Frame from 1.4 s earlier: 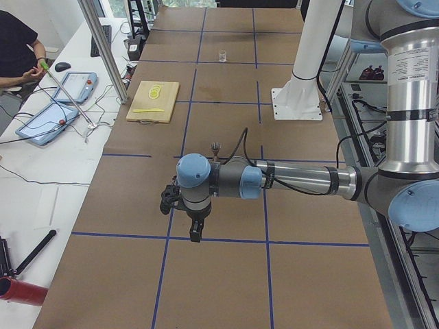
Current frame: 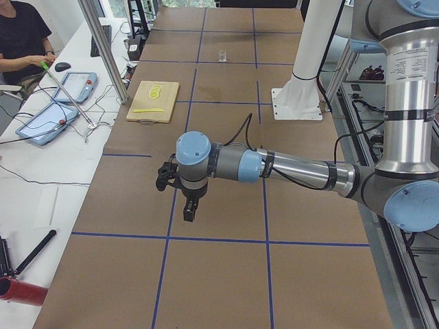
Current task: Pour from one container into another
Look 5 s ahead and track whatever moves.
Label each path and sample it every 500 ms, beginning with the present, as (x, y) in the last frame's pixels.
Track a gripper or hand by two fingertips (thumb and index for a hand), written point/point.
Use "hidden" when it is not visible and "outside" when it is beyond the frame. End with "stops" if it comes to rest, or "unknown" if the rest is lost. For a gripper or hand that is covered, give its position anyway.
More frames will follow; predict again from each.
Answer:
robot's left gripper: (191, 215)/(198, 192) (187, 199)/(196, 178) (189, 169)/(197, 150) (190, 153)/(197, 136) (203, 145)/(206, 130) (210, 146)/(211, 131) (215, 152)/(216, 137) (217, 157)/(219, 143) (217, 160)/(218, 147) (215, 162)/(216, 148) (213, 162)/(214, 148)

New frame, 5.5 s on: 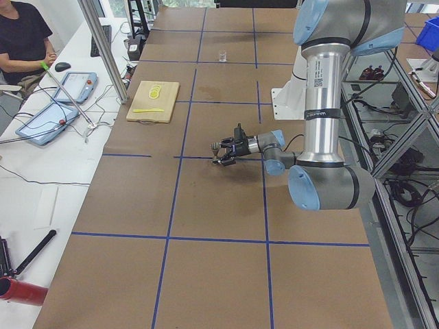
steel jigger: (215, 154) (215, 154) (215, 154) (215, 154) (215, 154) (215, 153) (215, 152) (215, 149) (214, 144) stops
robot's left gripper: (213, 162)/(214, 149) (213, 162)/(213, 150) (212, 161)/(212, 151) (212, 160)/(212, 152) (212, 161)/(212, 153) (211, 159)/(212, 154) (211, 156)/(211, 153) (211, 150)/(211, 146) (211, 143)/(212, 140) stops
robot's right gripper: (217, 9)/(216, 4) (217, 9)/(216, 5) (217, 9)/(215, 4) (217, 9)/(215, 4) (217, 9)/(216, 5) (218, 9)/(216, 5) (217, 9)/(216, 5) (217, 8)/(215, 4) (219, 12)/(217, 9) (220, 24)/(218, 21) (222, 37)/(221, 32)

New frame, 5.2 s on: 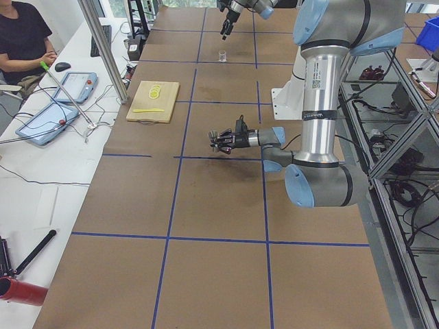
robot's right gripper: (223, 42)/(222, 37) (228, 50)/(227, 43) (231, 52)/(230, 44) (230, 56)/(229, 47) (230, 58)/(229, 49) (229, 60)/(229, 52) (227, 61)/(227, 52) (224, 62)/(224, 54) (222, 61)/(223, 53) stops

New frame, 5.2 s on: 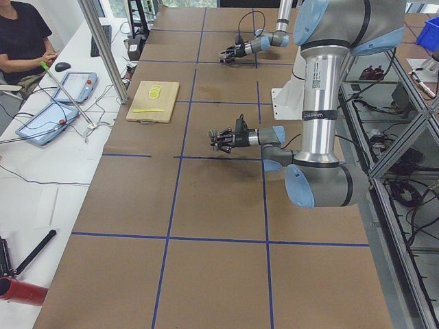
steel jigger: (214, 141) (214, 139) (215, 138) (217, 121) (219, 104) (220, 96) (220, 91) (220, 89) (220, 89) stops
robot's left gripper: (210, 144)/(211, 141) (211, 144)/(211, 140) (211, 139)/(212, 136) (212, 120)/(213, 117) (215, 105)/(217, 103) (216, 100)/(217, 98) (217, 95)/(218, 93) (216, 92)/(218, 90) stops
robot's right gripper: (220, 62)/(221, 55) (220, 61)/(220, 57) (217, 58)/(217, 54) (214, 60)/(214, 55) (213, 59)/(212, 54) (212, 63)/(211, 58) (213, 67)/(212, 62) (212, 67)/(211, 61) (211, 63)/(209, 57) stops

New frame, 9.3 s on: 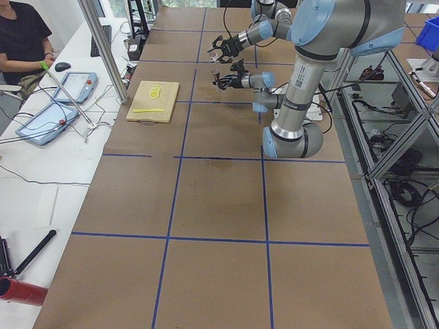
steel jigger: (217, 81) (217, 81) (217, 81) (217, 81) (217, 80) (216, 80) (214, 80) (212, 80) (212, 92) (213, 106) (213, 121)
small clear glass cup: (213, 56) (213, 56) (213, 55) (213, 55) (213, 54) (214, 52) (215, 48) (216, 45) (213, 42) (209, 40) (209, 39)
hand on the left: (50, 60)/(54, 62) (50, 60)/(54, 62) (50, 60)/(54, 62) (50, 60)/(54, 62) (50, 60)/(54, 62) (50, 60)/(53, 63) (50, 60)/(53, 63) (49, 60)/(53, 63) (34, 37)/(37, 38) (15, 8)/(18, 7) (10, 2)/(14, 1)
robot's left gripper: (213, 84)/(215, 82) (214, 84)/(215, 82) (214, 84)/(215, 82) (214, 84)/(215, 82) (214, 83)/(215, 82) (214, 82)/(215, 81) (211, 79)/(213, 77) (208, 83)/(210, 81) (208, 92)/(209, 89) (208, 107)/(210, 104) (209, 126)/(211, 123)
robot's right gripper: (212, 62)/(208, 54) (211, 62)/(207, 53) (211, 61)/(207, 53) (211, 60)/(206, 52) (211, 60)/(206, 52) (212, 62)/(208, 53) (212, 57)/(209, 49) (213, 51)/(211, 44) (209, 47)/(208, 41) stops

